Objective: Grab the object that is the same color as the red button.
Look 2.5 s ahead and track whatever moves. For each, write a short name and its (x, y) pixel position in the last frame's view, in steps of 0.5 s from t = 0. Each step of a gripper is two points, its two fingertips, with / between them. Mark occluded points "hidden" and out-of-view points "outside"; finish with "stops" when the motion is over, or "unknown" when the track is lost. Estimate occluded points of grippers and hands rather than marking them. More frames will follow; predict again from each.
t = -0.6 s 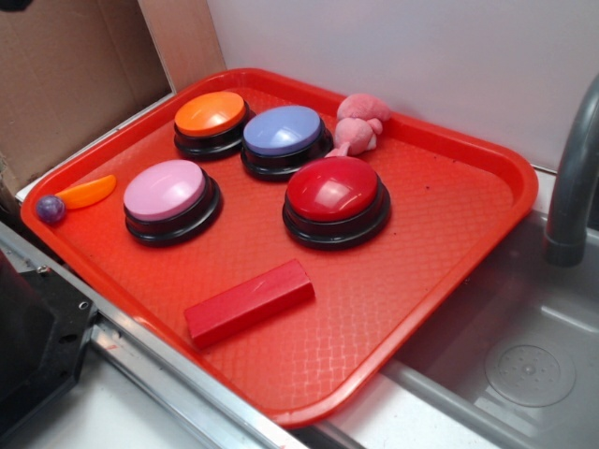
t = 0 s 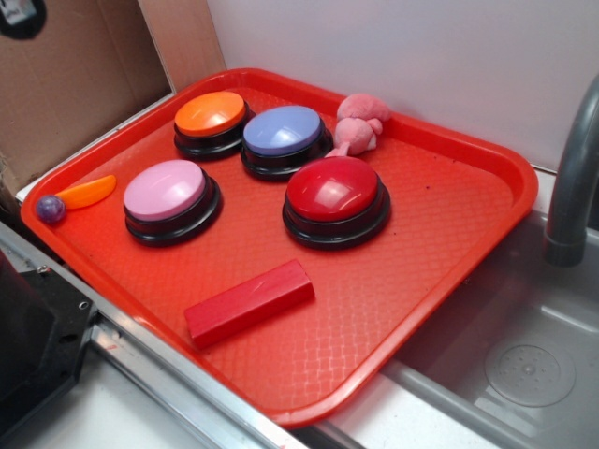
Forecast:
red rectangular block: (249, 304) (249, 304) (249, 304) (248, 302) (233, 285) (219, 268)
robot's right gripper: outside/(28, 31) (60, 93)/(103, 125) (147, 187)/(190, 228) (226, 266)/(264, 311) (250, 289)/(280, 334) (219, 230)/(244, 265)

